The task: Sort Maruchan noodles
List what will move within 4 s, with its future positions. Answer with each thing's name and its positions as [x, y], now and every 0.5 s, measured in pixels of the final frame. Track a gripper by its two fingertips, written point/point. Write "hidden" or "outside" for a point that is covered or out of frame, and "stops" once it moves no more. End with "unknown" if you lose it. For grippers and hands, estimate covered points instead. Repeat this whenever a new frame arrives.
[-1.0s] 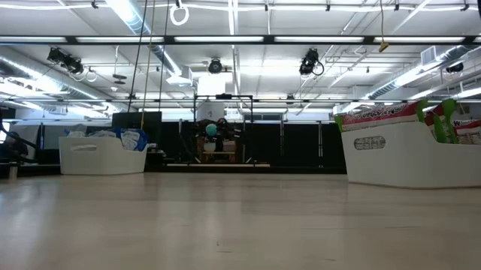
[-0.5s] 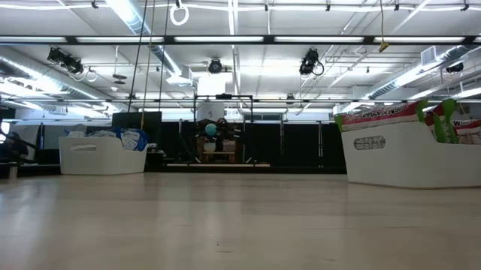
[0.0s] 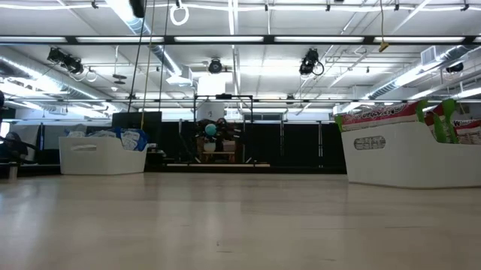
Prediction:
robot's left gripper: outside [125, 1]/[125, 0] [120, 9]/[119, 8] outside [107, 12]/[104, 9] [128, 71]/[127, 69] stops
robot's right gripper: outside outside outside outside [394, 7]/[390, 11] [379, 70]/[377, 74] stops

